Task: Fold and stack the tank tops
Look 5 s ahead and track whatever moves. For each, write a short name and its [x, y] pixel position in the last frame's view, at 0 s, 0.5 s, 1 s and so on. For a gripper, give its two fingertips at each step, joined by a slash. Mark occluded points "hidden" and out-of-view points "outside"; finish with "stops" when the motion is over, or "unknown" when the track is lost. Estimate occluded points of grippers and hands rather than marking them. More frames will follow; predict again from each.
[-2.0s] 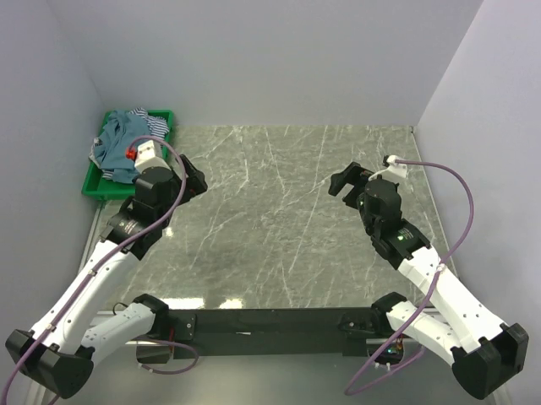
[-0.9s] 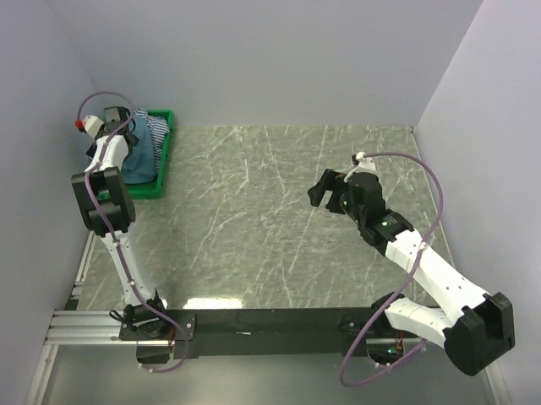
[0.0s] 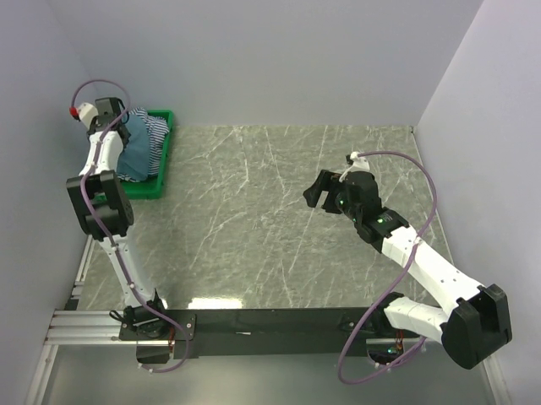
blue tank top: [127, 143] [154, 126] [251, 125] [270, 196] [275, 212] [275, 212] [275, 212] [277, 214] [282, 219] [287, 224] [287, 224]
robot's left gripper: [116, 147]/[116, 147] [151, 90]/[151, 90] [233, 114]/[233, 114] [228, 206]/[246, 198] [214, 226]/[222, 220] [207, 231]/[212, 225] [213, 232]/[219, 226] [231, 241]/[241, 234] [236, 239]/[246, 233] [228, 239]/[239, 233] [234, 235]/[246, 231]
robot's right gripper: [305, 192]/[327, 196] [306, 191]/[329, 195] [316, 187]/[339, 193] [302, 220]/[322, 224] [259, 222]/[275, 221] [237, 217]/[251, 214] [248, 214]/[248, 214] [291, 203]/[291, 203] [336, 239]/[341, 241] [330, 238]/[343, 244] [329, 249]/[337, 252]

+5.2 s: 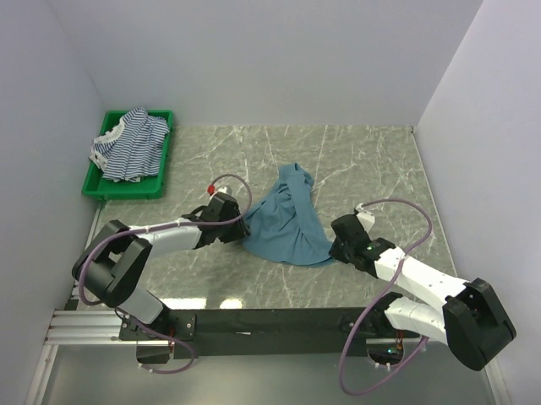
blue tank top: [287, 224] [282, 209] [276, 186] [286, 171] [262, 101] [258, 155] [258, 194] [258, 196] [258, 196] [258, 200] [266, 213]
robot's left gripper: [241, 236]/[248, 234] [238, 232]/[238, 232] [212, 131]/[212, 131] [192, 86]/[192, 86] [193, 42]/[193, 42] [206, 174]/[207, 174] [199, 231]/[211, 219] [198, 242]/[209, 232] [203, 250]/[213, 243] [211, 254]/[211, 254] [223, 278]/[230, 274]
robot's right gripper: [332, 250]/[333, 250] [337, 227]/[337, 227] [369, 151]/[369, 151] [358, 90]/[358, 90] [325, 47]/[325, 47] [320, 179]/[322, 180] [325, 215]/[335, 220] [313, 224]/[321, 226] [317, 230]/[326, 232] [329, 228]/[329, 228] [342, 230]/[347, 233]

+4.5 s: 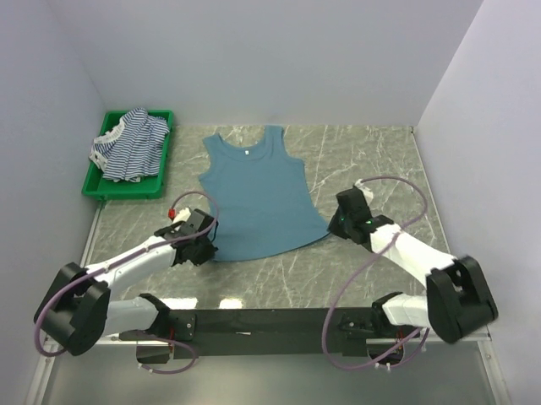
blue tank top: [258, 200] [267, 214] stops
robot's left gripper: [212, 256]/[212, 256] [222, 279]/[232, 273] [194, 219]/[206, 208] [196, 196]/[203, 190] [200, 194]/[206, 189] [201, 193]/[207, 188] [201, 193]/[207, 188] [202, 193]/[208, 188] [204, 196]/[210, 190] [202, 202]/[209, 194] [203, 205]/[209, 199]
robot's right gripper: [331, 227]/[331, 227] [342, 230]/[349, 234] [282, 237]/[287, 237] [222, 266]/[225, 265] [219, 279]/[226, 275] [221, 281]/[230, 277] [211, 277]/[220, 272] [219, 284]/[224, 281] [221, 283]/[221, 283] [229, 274]/[229, 274] [226, 272]/[226, 272]

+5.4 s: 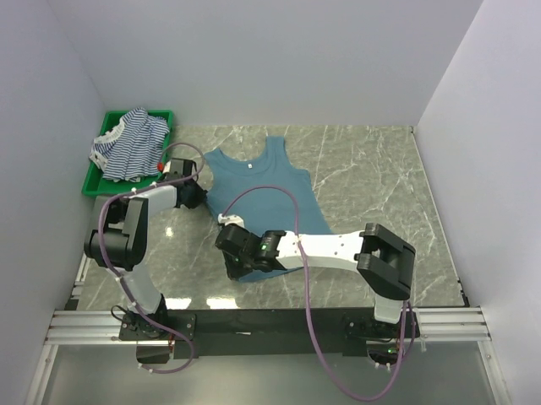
robot's left gripper: [204, 200]/[205, 199] [195, 190]/[195, 190] [220, 174]/[220, 174] [236, 182]/[236, 182] [234, 183]/[242, 181] [212, 172]/[221, 166] [204, 182]/[212, 176] [211, 173]/[213, 171] [201, 171]/[210, 166] [184, 169]/[195, 159] [190, 171]/[201, 161]
robot's right gripper: [229, 272]/[229, 272] [218, 278]/[218, 278] [238, 266]/[238, 266] [261, 273]/[261, 273] [266, 273]/[268, 272] [238, 261]/[244, 259] [234, 276]/[240, 273] [238, 279]/[238, 279] [239, 283]/[239, 283] stops

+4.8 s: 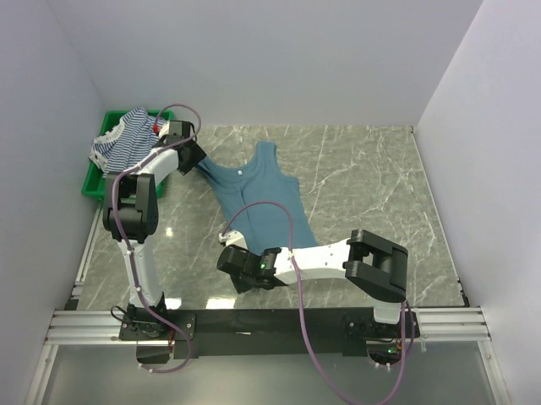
robot's left gripper: [191, 168]/[202, 159] [190, 168]/[200, 159] [197, 160]/[198, 159] [200, 157]/[201, 156] [188, 156]/[195, 150] [190, 165]/[200, 157] [196, 161]/[201, 156] [200, 162]/[201, 161] [207, 154]/[207, 154] [214, 151]/[214, 151] [222, 152]/[222, 152]
robot's right gripper: [238, 284]/[238, 284] [238, 284]/[238, 284] [238, 284]/[238, 284] [238, 284]/[238, 284] [238, 284]/[238, 284] [238, 284]/[238, 284] [236, 284]/[236, 284] [235, 284]/[235, 284] [234, 285]/[234, 285] [231, 287]/[231, 287] [229, 292]/[229, 292]

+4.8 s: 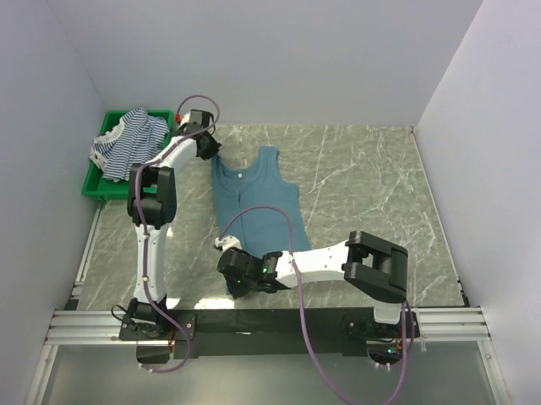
robot's left gripper: [216, 154]/[216, 154] [226, 151]/[226, 151] [224, 147]/[235, 140] [220, 123]/[230, 115] [261, 207]/[270, 205] [241, 242]/[247, 240] [222, 252]/[230, 249] [215, 239]/[221, 237] [217, 224]/[231, 221] [294, 268]/[310, 271] [299, 281]/[311, 283]
robot's right gripper: [230, 291]/[230, 291] [227, 291]/[227, 291] [227, 280]/[238, 275] [273, 218]/[284, 219] [303, 194]/[312, 197] [296, 188]/[303, 190] [299, 189]/[299, 189] [311, 196]/[311, 196] stops

